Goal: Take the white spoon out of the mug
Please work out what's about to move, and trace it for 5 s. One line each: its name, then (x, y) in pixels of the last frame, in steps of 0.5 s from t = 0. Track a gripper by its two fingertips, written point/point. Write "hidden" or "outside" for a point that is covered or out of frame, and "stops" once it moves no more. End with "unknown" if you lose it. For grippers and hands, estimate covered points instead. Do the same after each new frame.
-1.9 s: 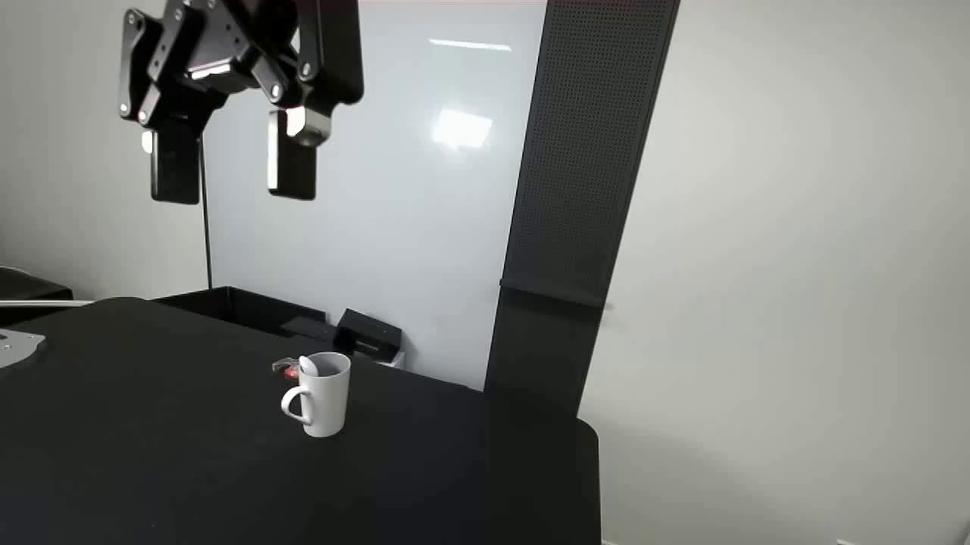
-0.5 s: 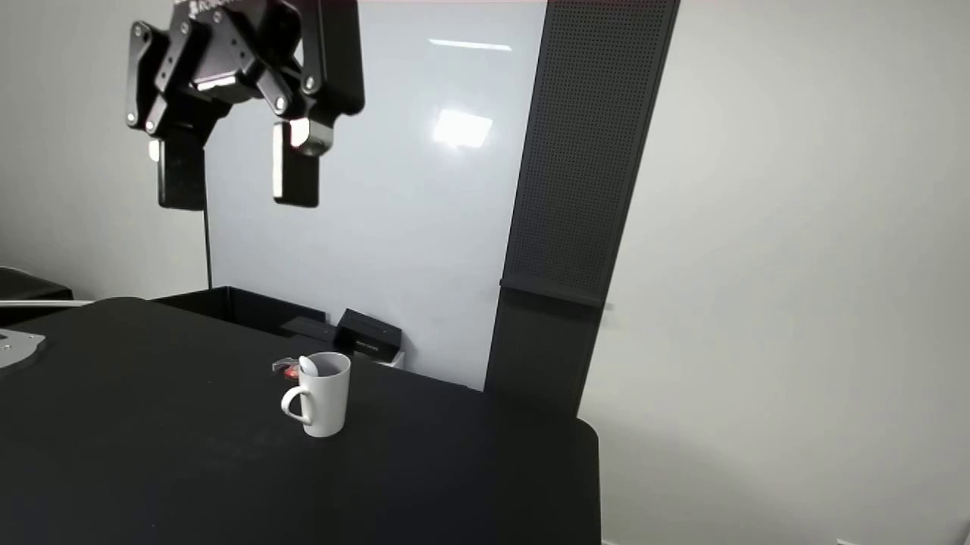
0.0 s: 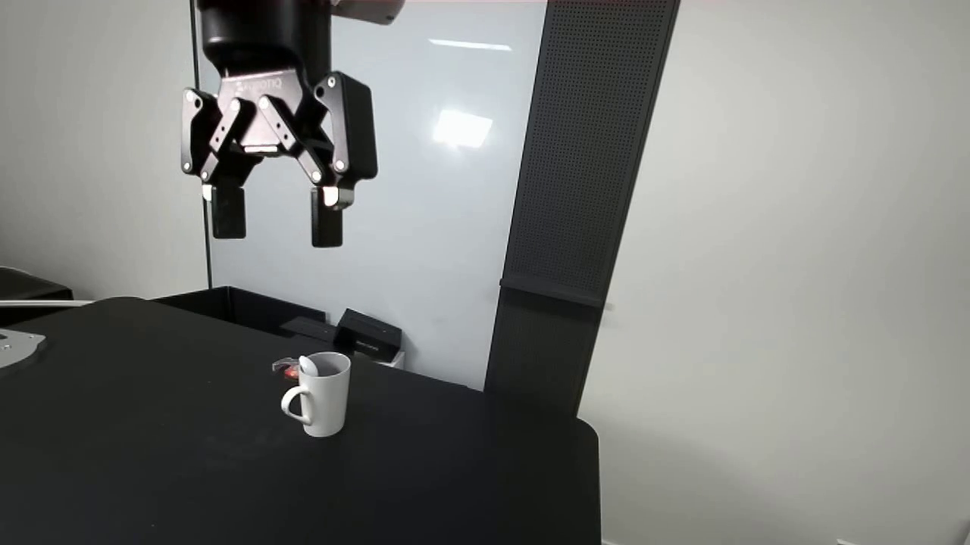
gripper: (327, 244)/(236, 237) (348, 279)/(271, 272) (341, 308)/(278, 306) (326, 300)/(275, 300) (333, 295)/(288, 301) (322, 304)/(279, 313) (323, 306)/(281, 315) (316, 310)/(273, 320) (312, 321)/(269, 332) (322, 331)/(281, 342) (327, 339)/(287, 351)

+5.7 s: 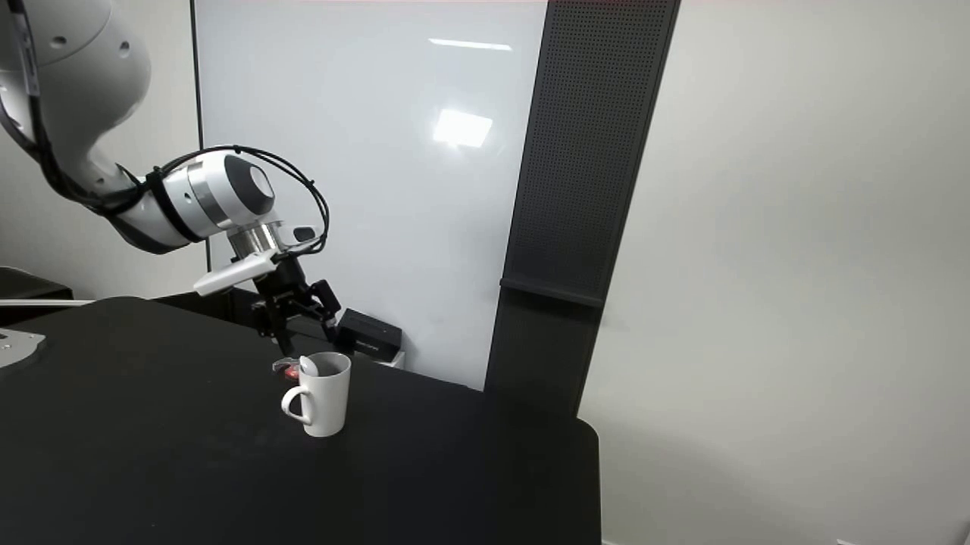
white plastic spoon: (317, 391) (317, 391) (317, 391) (317, 391) (317, 391) (319, 391) (323, 391) (323, 384) (326, 357) (337, 315) (336, 288)
gripper: (332, 341)/(291, 353) (332, 342)/(292, 355) (332, 341)/(292, 355) (335, 342)/(295, 355) (335, 347)/(294, 361) (328, 357)/(300, 367) (311, 360)/(304, 362) (311, 355)/(309, 355) (324, 322)/(323, 322) (344, 281)/(342, 282) (350, 245)/(348, 245)

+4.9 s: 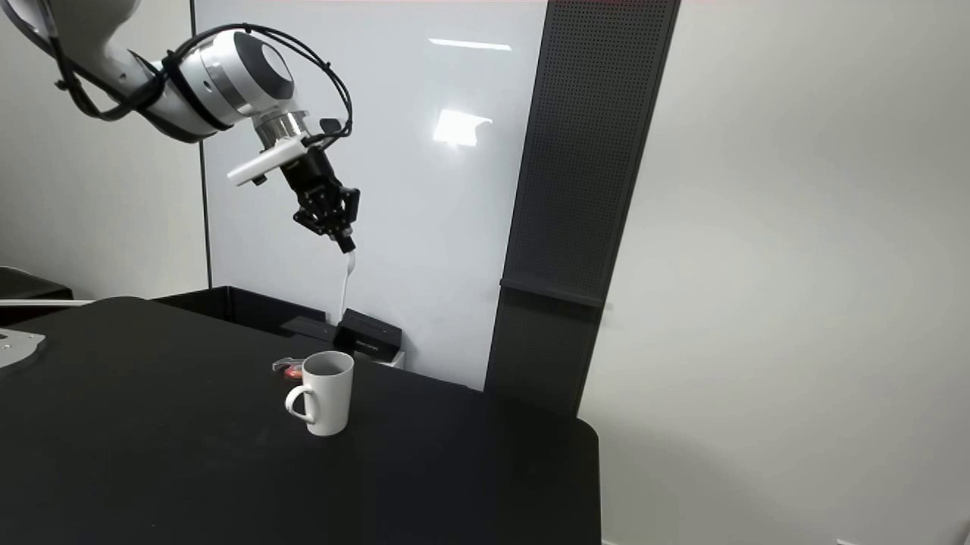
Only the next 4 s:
white plastic spoon: (346, 285) (309, 298) (272, 312) (231, 330) (180, 368) (166, 402) (156, 425) stops
gripper: (351, 252)/(349, 253) (330, 241)/(328, 242) (297, 262)/(295, 262) (250, 298)/(248, 298) (204, 335)/(201, 335) (185, 366)/(182, 366) (202, 362)/(180, 362) (239, 320)/(193, 322) (242, 328)/(190, 330)

